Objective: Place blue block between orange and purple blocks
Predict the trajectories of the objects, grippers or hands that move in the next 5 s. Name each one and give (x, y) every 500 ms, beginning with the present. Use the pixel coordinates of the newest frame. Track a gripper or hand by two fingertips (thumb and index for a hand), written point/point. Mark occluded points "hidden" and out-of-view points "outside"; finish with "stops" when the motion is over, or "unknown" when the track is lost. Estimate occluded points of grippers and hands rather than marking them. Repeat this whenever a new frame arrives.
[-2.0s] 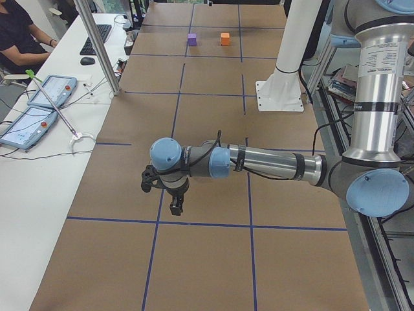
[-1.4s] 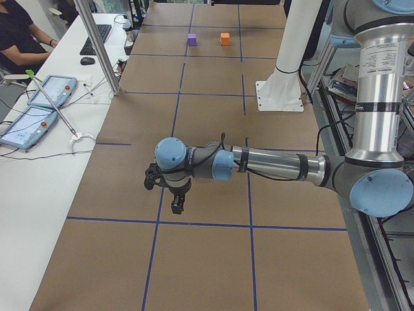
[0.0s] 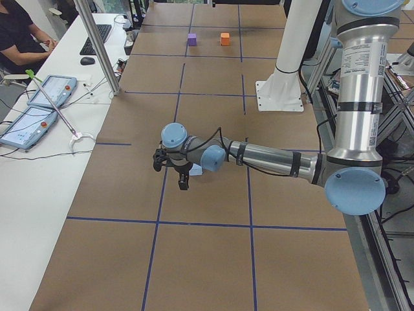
light blue block: (195, 167) (195, 167) (194, 164) (195, 156) (203, 124) (211, 92) (212, 89) (212, 89) (212, 89) hidden hidden
hand on the left: (50, 47)/(55, 45) (48, 44)/(51, 41) (49, 45)/(52, 42) (49, 45)/(53, 44) (51, 46)/(55, 44) (52, 47)/(56, 45) (53, 49)/(57, 47) (52, 51)/(56, 51) (52, 52)/(56, 53) stops
hand on the right: (50, 44)/(55, 47) (49, 45)/(53, 48) (49, 45)/(53, 49) (50, 45)/(53, 48) (51, 44)/(55, 47) (52, 44)/(56, 46) (53, 44)/(57, 46) (52, 46)/(55, 48) (51, 47)/(54, 50) (37, 41)/(40, 47) (21, 34)/(23, 43)
robot's left gripper: (186, 188)/(189, 169) (194, 171)/(195, 155) (194, 174)/(194, 159) (188, 152)/(189, 144) (199, 108)/(200, 101) (209, 95)/(210, 89) (208, 92)/(209, 84) (197, 89)/(199, 76) (192, 105)/(196, 91) (190, 113)/(195, 99) (191, 112)/(195, 98)
robot's right gripper: (214, 6)/(214, 1) (214, 7)/(213, 2) (214, 7)/(214, 2) (214, 7)/(213, 2) (214, 7)/(213, 2) (214, 7)/(213, 3) (208, 11)/(208, 7) (199, 30)/(202, 27) (203, 67)/(207, 62) (206, 85)/(208, 78) (209, 92)/(209, 83)

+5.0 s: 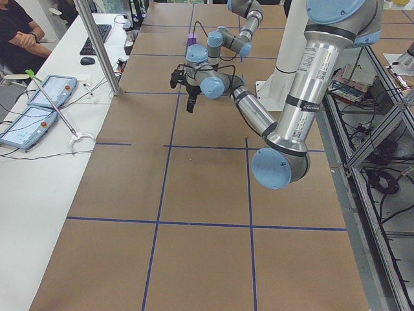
hand on the right: (19, 33)/(21, 43) (33, 43)/(35, 51) (43, 48)/(45, 53) (49, 49)/(53, 51) (52, 47)/(56, 48) stops
robot's left gripper: (191, 112)/(195, 98) (191, 111)/(195, 97) (192, 110)/(196, 96) (192, 110)/(196, 95) (192, 110)/(196, 96) (191, 111)/(195, 97) (186, 119)/(192, 105) (177, 152)/(188, 138) (170, 195)/(183, 177) (177, 211)/(186, 189) (181, 211)/(189, 189)
robot's right gripper: (209, 92)/(209, 84) (208, 86)/(208, 81) (203, 56)/(204, 52) (204, 35)/(205, 31) (205, 37)/(206, 33) (204, 40)/(205, 36) (204, 40)/(205, 34) (207, 25)/(209, 19) (214, 4)/outside outside outside

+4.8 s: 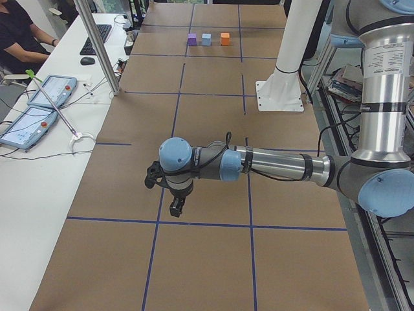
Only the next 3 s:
robot's left gripper: (179, 212)/(188, 190) (182, 214)/(190, 191) (180, 212)/(188, 190) (179, 207)/(188, 185) (180, 203)/(189, 181) (182, 205)/(190, 183) (182, 206)/(191, 184)

